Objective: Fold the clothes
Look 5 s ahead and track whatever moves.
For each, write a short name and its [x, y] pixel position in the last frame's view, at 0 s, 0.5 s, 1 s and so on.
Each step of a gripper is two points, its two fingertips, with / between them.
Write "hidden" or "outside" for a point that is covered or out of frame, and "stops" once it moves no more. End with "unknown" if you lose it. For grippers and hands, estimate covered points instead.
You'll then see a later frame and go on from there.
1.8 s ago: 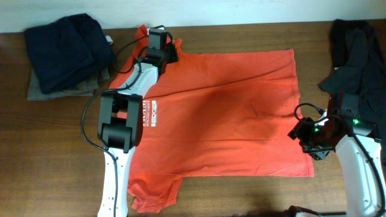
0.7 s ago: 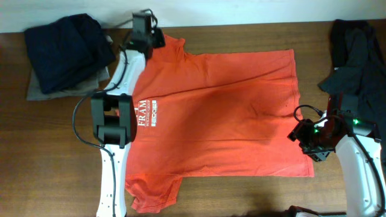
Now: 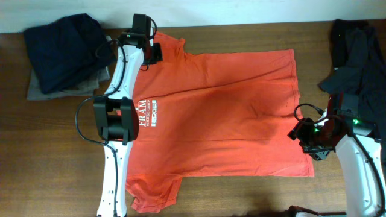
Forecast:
robot's left gripper: [154, 58]/[154, 58] [134, 55]/[134, 55] [121, 49]/[140, 45] [114, 49]/[144, 45] [76, 56]/[113, 43] [90, 128]/[124, 112] [118, 194]/[148, 180] [129, 212]/[156, 199] [130, 205]/[152, 195] [135, 205]/[147, 200] [142, 200]/[142, 200]
robot's right gripper: [289, 134]/[302, 147] [289, 134]/[302, 147] [286, 127]/[306, 145] [288, 122]/[310, 143] [291, 121]/[314, 142] [295, 118]/[318, 139] [296, 117]/[319, 138] [296, 117]/[319, 138] [296, 117]/[319, 138] [301, 122]/[324, 145] [296, 127]/[317, 150]

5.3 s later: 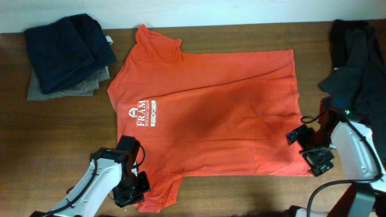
orange T-shirt: [203, 115] [203, 115] [204, 115] [205, 116] [206, 117] [206, 117] [206, 117] [206, 117] [209, 118] [209, 113] [209, 108]
robot's left gripper: [142, 200]/[142, 200] [142, 200]/[142, 200] [142, 199]/[142, 199] [142, 199]/[142, 199] [141, 199]/[141, 199] [141, 199]/[141, 199] [141, 199]/[141, 199] [139, 197]/[139, 197] [139, 183]/[139, 183] [136, 160]/[136, 160] [134, 136]/[134, 136]
robot's right gripper: [290, 144]/[309, 170] [282, 158]/[295, 183] [287, 162]/[292, 172] [286, 163]/[300, 189] [299, 170]/[311, 196] [300, 166]/[311, 188] [300, 168]/[307, 182] [301, 174]/[304, 182] [303, 181]/[303, 181] [307, 170]/[307, 170] [306, 160]/[306, 161]

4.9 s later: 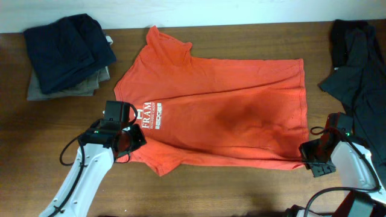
orange T-shirt: [209, 109] [209, 104] [209, 101] [209, 100] stops
robot's left gripper: [135, 141]/[135, 141] [132, 130]/[132, 130] [127, 123]/[127, 123] [128, 118]/[128, 118] [117, 120]/[129, 114] [111, 105]/[137, 95] [161, 108]/[161, 108] [171, 118]/[171, 118] [163, 118]/[163, 118] [155, 120]/[155, 120] [151, 120]/[151, 120]
robot's right gripper: [306, 163]/[306, 163] [305, 149]/[305, 149] [304, 139]/[304, 140] [302, 126]/[302, 128] [290, 114]/[299, 137] [286, 100]/[300, 117] [258, 121]/[258, 121] [246, 128]/[246, 128] [255, 129]/[255, 129] [259, 125]/[259, 125] [263, 120]/[265, 121]

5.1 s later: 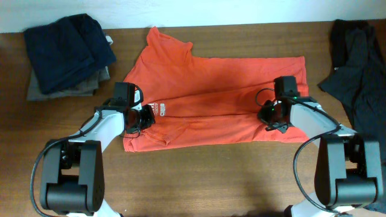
orange T-shirt: [210, 98] [212, 98] [208, 99] [203, 99] stops
robot's left gripper: [151, 120]/[151, 120] [142, 119]/[142, 119] [138, 118]/[138, 118] [129, 118]/[129, 118] [128, 119]/[128, 119] [109, 94]/[134, 85] [121, 26]/[150, 23] [136, 10]/[160, 8] [142, 20]/[162, 22] [135, 27]/[155, 28] [139, 37]/[157, 38]
robot's right gripper: [266, 120]/[267, 121] [284, 118]/[287, 120] [291, 115]/[295, 117] [303, 109]/[306, 111] [286, 85]/[312, 98] [285, 84]/[311, 97] [283, 76]/[308, 89] [281, 80]/[307, 93] [278, 87]/[302, 100] [264, 88]/[289, 99] [264, 89]/[289, 100]

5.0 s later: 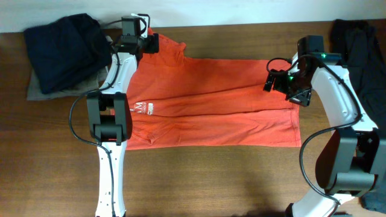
robot's left gripper: [139, 37]/[157, 38] [146, 36]/[148, 36] [147, 36]/[147, 36] [146, 36]/[148, 36] [147, 38]/[147, 38] [147, 39]/[147, 39] [147, 39]/[147, 39] [147, 39]/[148, 39] [147, 39]/[148, 39] [147, 39]/[147, 39] [147, 35]/[147, 35]
robot's right gripper: [264, 89]/[289, 100] [265, 86]/[288, 96] [277, 63]/[301, 73] [294, 50]/[317, 60] [286, 54]/[307, 64] [282, 54]/[303, 62] [281, 56]/[301, 64] [280, 60]/[293, 64] [284, 60]/[298, 66] [290, 63]/[292, 64] [295, 64]/[296, 64]

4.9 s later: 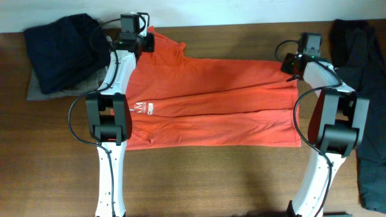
orange T-shirt: [203, 99] [203, 100] [203, 101] [203, 103] [203, 107] [203, 110] [203, 111] [202, 113] stops
robot's left gripper: [147, 37]/[147, 37] [145, 39]/[145, 39] [141, 39]/[141, 39] [137, 53]/[137, 53] [134, 64]/[134, 64] [130, 68]/[130, 68] [126, 73]/[126, 73] [132, 71]/[132, 71] [134, 80]/[134, 80] [128, 92]/[128, 92] [122, 95]/[123, 95]
robot's right gripper: [293, 66]/[293, 66] [299, 61]/[299, 61] [299, 65]/[299, 65] [302, 68]/[302, 68] [307, 76]/[307, 76] [312, 81]/[312, 81] [308, 85]/[308, 85] [307, 90]/[307, 90] [307, 89]/[307, 89] [307, 93]/[307, 93] [312, 97]/[312, 97]

